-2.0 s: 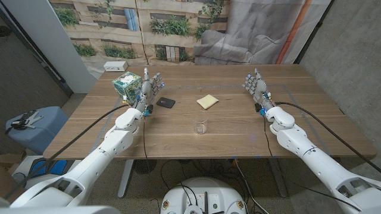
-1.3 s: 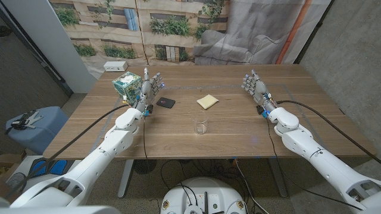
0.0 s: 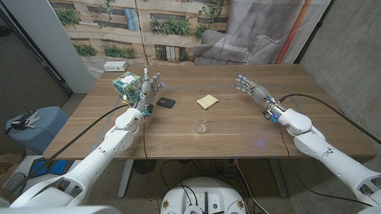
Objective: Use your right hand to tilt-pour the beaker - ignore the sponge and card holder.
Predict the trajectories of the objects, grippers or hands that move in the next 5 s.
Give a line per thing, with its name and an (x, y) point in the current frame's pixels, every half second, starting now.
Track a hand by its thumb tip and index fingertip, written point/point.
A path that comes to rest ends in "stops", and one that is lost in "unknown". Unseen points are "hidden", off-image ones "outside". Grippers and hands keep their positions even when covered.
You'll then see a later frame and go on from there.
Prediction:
right robot hand: (243, 77)/(239, 76) (237, 85)/(234, 80) (234, 98)/(230, 85) (230, 107)/(225, 90) (227, 113)/(219, 94) (222, 119)/(214, 97) (218, 124)/(210, 101) (215, 127)/(206, 104) (211, 129)/(203, 106) (207, 131)/(199, 107) (205, 132)/(197, 108)

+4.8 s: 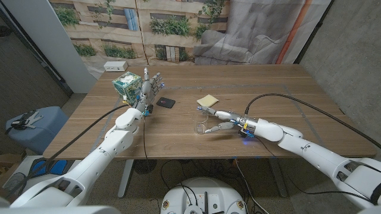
clear glass beaker: (201, 123) (201, 123) (201, 123) (201, 123) (201, 123) (201, 123) (201, 123) (201, 123) (201, 121) (201, 119) (203, 115)
right robot hand: (205, 132)/(198, 108) (204, 132)/(197, 109) (202, 131)/(196, 109) (202, 131)/(195, 110) (201, 131)/(194, 112) (200, 131)/(194, 113) (200, 130)/(194, 114) (199, 129)/(194, 115) (199, 128)/(194, 114) (200, 125)/(195, 111) (202, 121)/(197, 107)

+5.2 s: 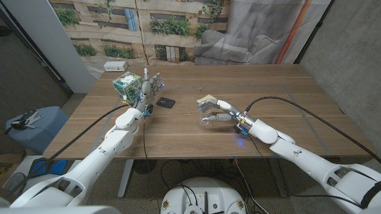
clear glass beaker: (204, 113) (209, 109) (213, 108) (213, 105) (214, 104) (215, 104) (216, 106) (217, 108) (219, 109) stops
right robot hand: (202, 119)/(198, 105) (207, 117)/(202, 102) (210, 115)/(207, 100) (212, 114)/(207, 98) (214, 114)/(208, 98) (216, 114)/(210, 98) (218, 115)/(211, 100) (221, 116)/(212, 101) (223, 117)/(213, 102) stops

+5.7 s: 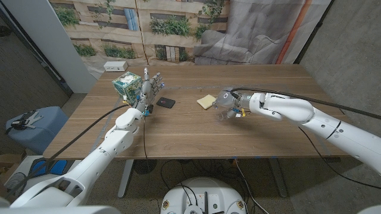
clear glass beaker: (222, 112) (223, 112) (222, 112) (219, 110) (216, 108) (214, 107) (211, 107) (209, 108) (208, 109) (207, 112) (205, 116)
right robot hand: (227, 117)/(215, 105) (228, 117)/(215, 105) (226, 117)/(215, 105) (224, 117)/(214, 103) (219, 116)/(212, 102) (215, 115)/(209, 101) (211, 115)/(207, 101) (208, 116)/(204, 102) (205, 117)/(202, 103) (203, 119)/(202, 105) (202, 121)/(202, 107)

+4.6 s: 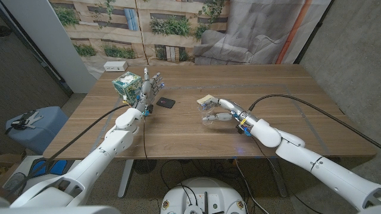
clear glass beaker: (207, 113) (205, 116) (204, 118) (204, 120) stops
right robot hand: (203, 119)/(202, 106) (202, 122)/(201, 108) (201, 124)/(201, 110) (200, 125)/(199, 112) (200, 126)/(199, 113) (200, 127)/(199, 113) (201, 127)/(200, 113) (202, 127)/(201, 112) (203, 129)/(201, 110) (203, 130)/(201, 108) (204, 124)/(201, 106)

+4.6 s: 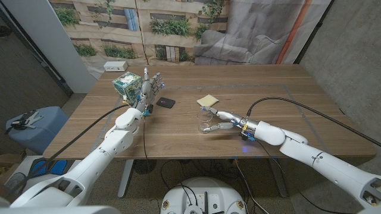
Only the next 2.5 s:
right robot hand: (204, 130)/(201, 108) (204, 123)/(201, 106) (207, 109)/(205, 99) (212, 99)/(210, 94) (216, 91)/(215, 90) (221, 83)/(221, 85)

